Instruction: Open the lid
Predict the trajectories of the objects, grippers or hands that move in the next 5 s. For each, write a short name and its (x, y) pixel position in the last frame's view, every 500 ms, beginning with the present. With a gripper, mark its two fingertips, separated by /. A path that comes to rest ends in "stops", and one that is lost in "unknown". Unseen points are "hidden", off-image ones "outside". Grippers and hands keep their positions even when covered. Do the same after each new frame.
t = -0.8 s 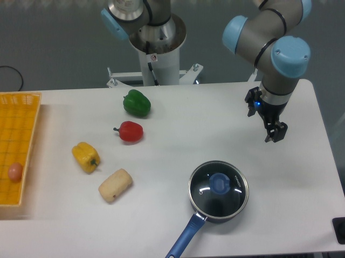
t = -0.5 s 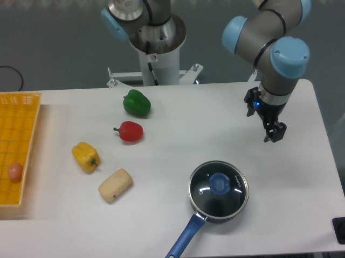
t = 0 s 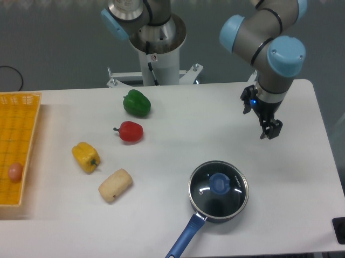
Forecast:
gripper: (262, 139)/(246, 115) (260, 132)/(239, 111) (245, 148)/(221, 129) (248, 169)/(225, 147) (239, 186)/(218, 163) (235, 191)/(215, 167) (231, 196)/(213, 172) (228, 197)/(209, 173) (226, 196)/(209, 172) (225, 194)/(211, 175) (225, 192)/(212, 176)

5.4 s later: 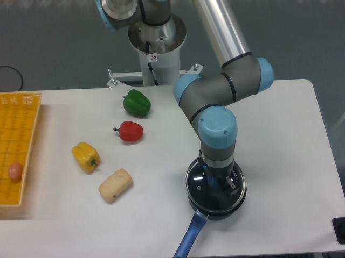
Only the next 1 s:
glass lid with blue knob: (216, 184) (217, 175) (225, 163)
gripper: (225, 191)/(213, 175) (226, 182)/(214, 166) (236, 170)/(223, 154)

